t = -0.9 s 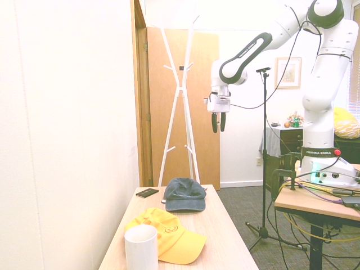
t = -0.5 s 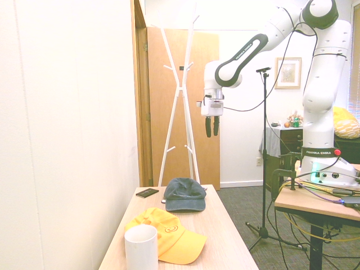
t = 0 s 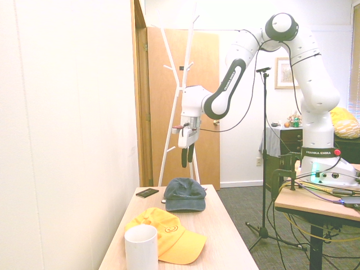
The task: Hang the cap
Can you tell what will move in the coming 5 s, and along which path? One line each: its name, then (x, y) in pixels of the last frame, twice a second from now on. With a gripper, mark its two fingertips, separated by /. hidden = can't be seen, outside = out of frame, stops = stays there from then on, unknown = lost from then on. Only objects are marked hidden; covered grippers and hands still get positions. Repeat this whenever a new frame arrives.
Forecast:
dark blue baseball cap: (184, 195) (184, 195) (184, 195) (183, 195) (181, 194) (179, 186) (175, 149) (170, 112) (171, 72) (181, 51) (190, 63)
robot gripper: (184, 167)/(190, 162) (181, 181)/(185, 174) (178, 191)/(181, 185) (177, 188)/(179, 185) (176, 185)/(177, 183) (173, 177)/(174, 174) (174, 137)/(175, 135) (174, 98)/(175, 96) (175, 60)/(175, 58) (183, 41)/(183, 39) (190, 54)/(190, 51)

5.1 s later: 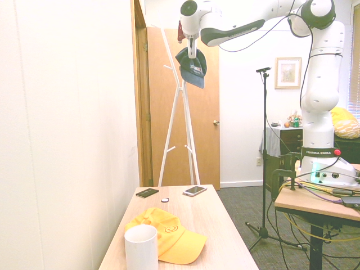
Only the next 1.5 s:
dark blue baseball cap: (192, 67) (191, 76) (192, 78) (191, 80)
robot gripper: (191, 57)/(192, 55) (193, 67)/(193, 64) (193, 68)/(193, 63) (193, 70)/(193, 60)

